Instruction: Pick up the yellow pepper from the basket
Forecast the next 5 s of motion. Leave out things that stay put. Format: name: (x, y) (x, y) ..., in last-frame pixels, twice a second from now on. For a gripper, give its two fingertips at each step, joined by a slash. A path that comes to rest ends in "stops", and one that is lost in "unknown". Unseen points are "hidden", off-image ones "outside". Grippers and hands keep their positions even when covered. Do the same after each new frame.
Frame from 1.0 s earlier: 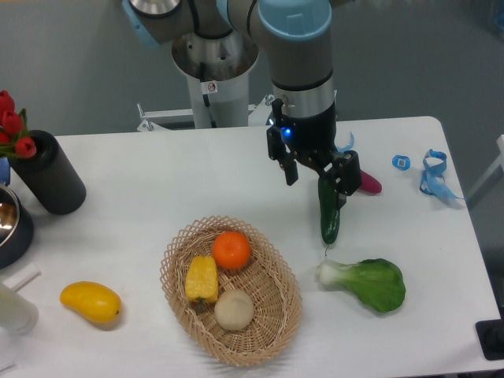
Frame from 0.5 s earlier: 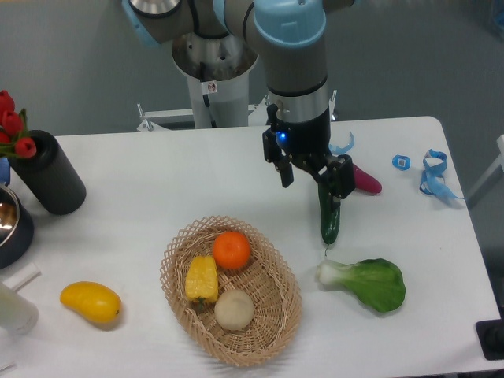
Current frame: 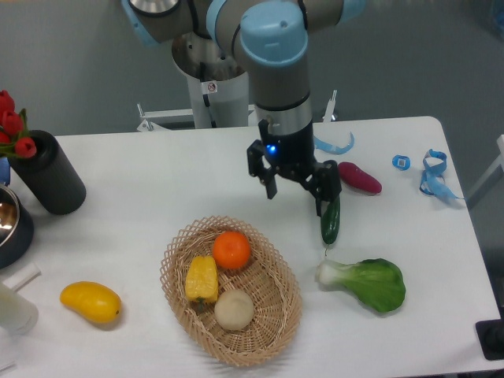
yellow pepper: (202, 280) (202, 280) (202, 280) (202, 280) (202, 280) (202, 280) (202, 280) (201, 281) (202, 286) (217, 286) (249, 273)
gripper: (322, 210)/(276, 195) (279, 238)/(230, 231) (250, 271)/(201, 271) (227, 280)/(181, 278) (223, 281)/(178, 278) (223, 280)/(179, 277) (223, 281)/(179, 278) (221, 281)/(183, 279) (211, 287)/(194, 286) (226, 286)/(208, 283) (263, 270)/(245, 266)

